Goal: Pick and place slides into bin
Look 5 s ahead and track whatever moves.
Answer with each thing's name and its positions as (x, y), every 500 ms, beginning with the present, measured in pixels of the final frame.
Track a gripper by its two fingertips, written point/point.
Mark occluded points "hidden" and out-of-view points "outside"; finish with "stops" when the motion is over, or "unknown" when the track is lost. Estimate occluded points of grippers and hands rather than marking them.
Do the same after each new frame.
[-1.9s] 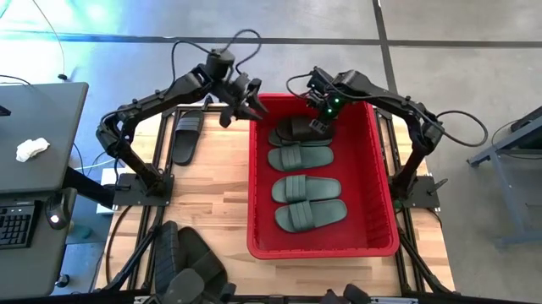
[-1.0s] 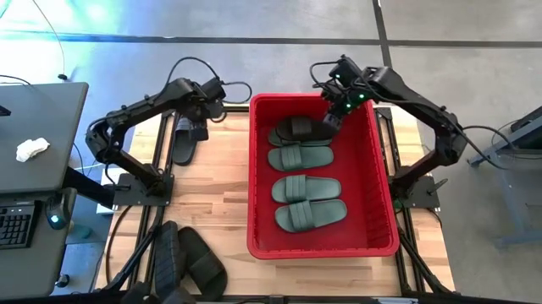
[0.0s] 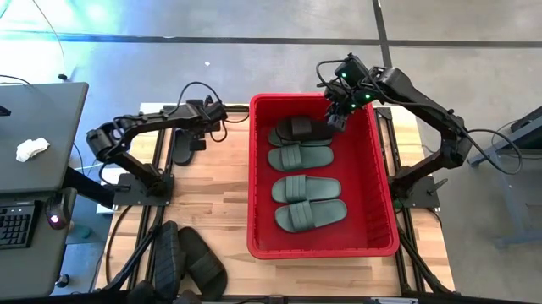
black slide sandal: (187, 138) (187, 138) (187, 138) (186, 136) (191, 139) (213, 123) (229, 100) (240, 82) (243, 78) (247, 75) (251, 74)
robot's left gripper: (195, 121)/(195, 128) (193, 118)/(194, 130) (193, 124)/(193, 135) (193, 125)/(194, 131) (198, 132)/(198, 132) (211, 113)/(211, 113) (222, 84)/(222, 84) (232, 64)/(232, 64) (235, 64)/(235, 64) (238, 61)/(238, 61) (244, 60)/(244, 60)
robot's right gripper: (324, 117)/(326, 112) (324, 116)/(326, 111) (324, 116)/(326, 111) (323, 116)/(325, 110) (323, 116)/(325, 110) (322, 116)/(324, 110) (295, 106)/(297, 102) (267, 114)/(270, 109) (244, 125)/(250, 118) (242, 112)/(251, 107) (249, 108)/(259, 103)

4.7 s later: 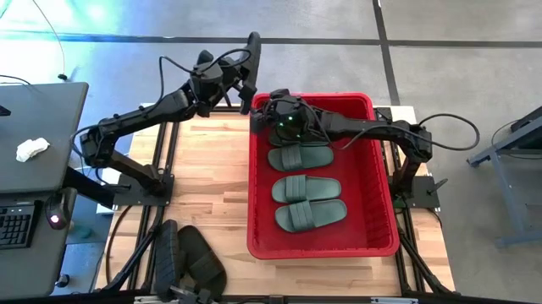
black slide sandal: (250, 73) (252, 74) (253, 74) (254, 75) (255, 76) (254, 76) (262, 82) (266, 85) (266, 84) (268, 84) (277, 83)
robot's left gripper: (242, 60)/(242, 60) (245, 59)/(245, 59) (246, 60)/(246, 60) (247, 61)/(247, 61) (248, 61)/(248, 61) (248, 61)/(248, 61) (260, 71)/(260, 71) (266, 79)/(266, 79) (267, 81)/(267, 81) (268, 85)/(269, 88) (260, 87)/(262, 101)
robot's right gripper: (250, 107)/(260, 103) (247, 107)/(257, 103) (246, 106)/(255, 103) (237, 111)/(246, 109) (238, 107)/(246, 104) (267, 101)/(275, 97) (302, 61)/(306, 66) (295, 66)/(297, 72) (287, 72)/(289, 75) (288, 73)/(288, 73) (292, 71)/(292, 71)

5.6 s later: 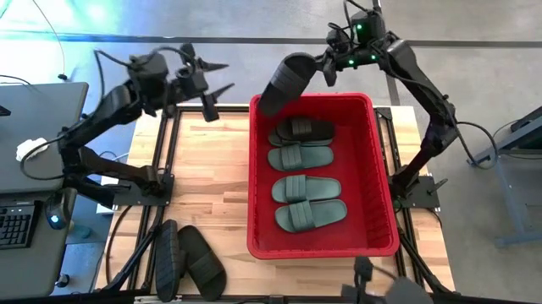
black slide sandal: (286, 83) (288, 90) (286, 98) (284, 101) (283, 103) (281, 104) (283, 106) (284, 106) (292, 99) (299, 73) (305, 58)
robot's left gripper: (231, 68)/(236, 84) (248, 62)/(251, 78) (266, 76)/(266, 89) (280, 79)/(280, 91) (283, 84)/(282, 95) (286, 80)/(286, 91) (288, 86)/(288, 88) (288, 86)/(288, 88) (294, 76)/(294, 78) (292, 46)/(292, 49) (291, 26)/(291, 29)
robot's right gripper: (307, 65)/(307, 64) (303, 74)/(304, 73) (299, 85)/(299, 84) (299, 86)/(299, 85) (294, 88)/(294, 87) (293, 89)/(293, 88) (293, 88)/(294, 86) (298, 87)/(301, 74) (332, 76)/(337, 64) (327, 101)/(331, 93) (334, 101)/(338, 93)

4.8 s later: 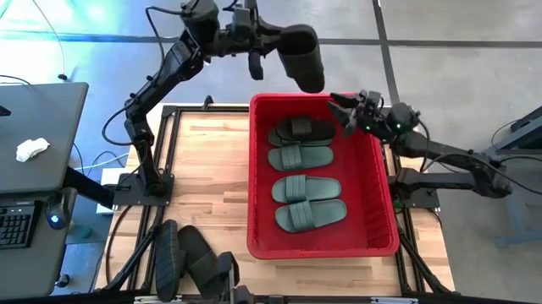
black slide sandal: (302, 59) (309, 58) (312, 62) (314, 66) (317, 69) (322, 68) (326, 66) (324, 82) (316, 111) (309, 140) (304, 153)
robot's left gripper: (291, 33)/(292, 35) (294, 28)/(295, 30) (297, 30)/(298, 33) (301, 35)/(301, 37) (301, 37)/(301, 39) (301, 40)/(301, 46) (296, 43)/(294, 61) (271, 44)/(268, 61) (268, 52)/(265, 69) (266, 59)/(262, 76) (266, 59)/(262, 75)
robot's right gripper: (327, 101)/(331, 94) (327, 101)/(331, 93) (326, 101)/(329, 91) (327, 99)/(330, 90) (318, 97)/(319, 92) (318, 95)/(319, 93) (324, 94)/(324, 92) (342, 97)/(342, 96) (350, 125)/(350, 125) (335, 142)/(336, 143) (324, 151)/(325, 152)

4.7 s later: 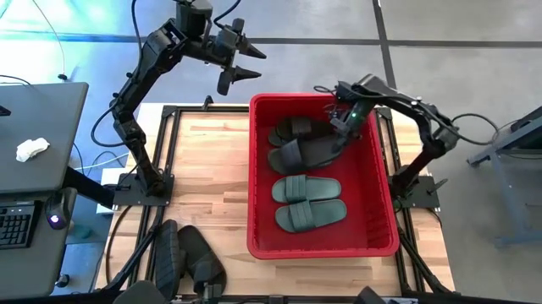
robot's left gripper: (266, 59)/(262, 76) (266, 59)/(262, 75) (266, 60)/(262, 77) (265, 63)/(261, 79) (263, 63)/(260, 80) (263, 64)/(259, 81) (265, 68)/(262, 85) (258, 77)/(255, 93) stops
robot's right gripper: (332, 151)/(332, 152) (323, 152)/(324, 152) (323, 150)/(324, 151) (322, 149)/(326, 149) (323, 147)/(331, 147) (335, 151)/(345, 150) (322, 142)/(327, 136) (311, 151)/(314, 149) (306, 153)/(311, 150) (301, 154)/(307, 152) (303, 151)/(303, 151)

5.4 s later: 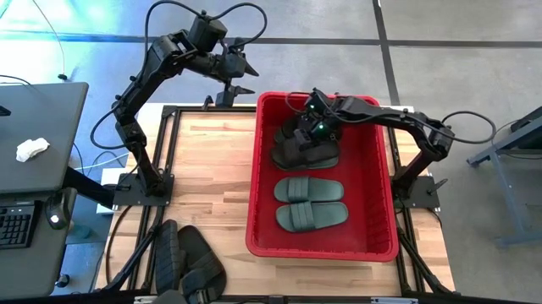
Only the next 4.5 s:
robot's right gripper: (299, 150)/(299, 150) (300, 150)/(300, 150) (303, 151)/(303, 151) (302, 152)/(304, 152) (299, 152)/(303, 152) (308, 150)/(312, 150) (316, 148)/(320, 148) (317, 150)/(319, 149) (312, 146)/(312, 145) (316, 140)/(317, 139)

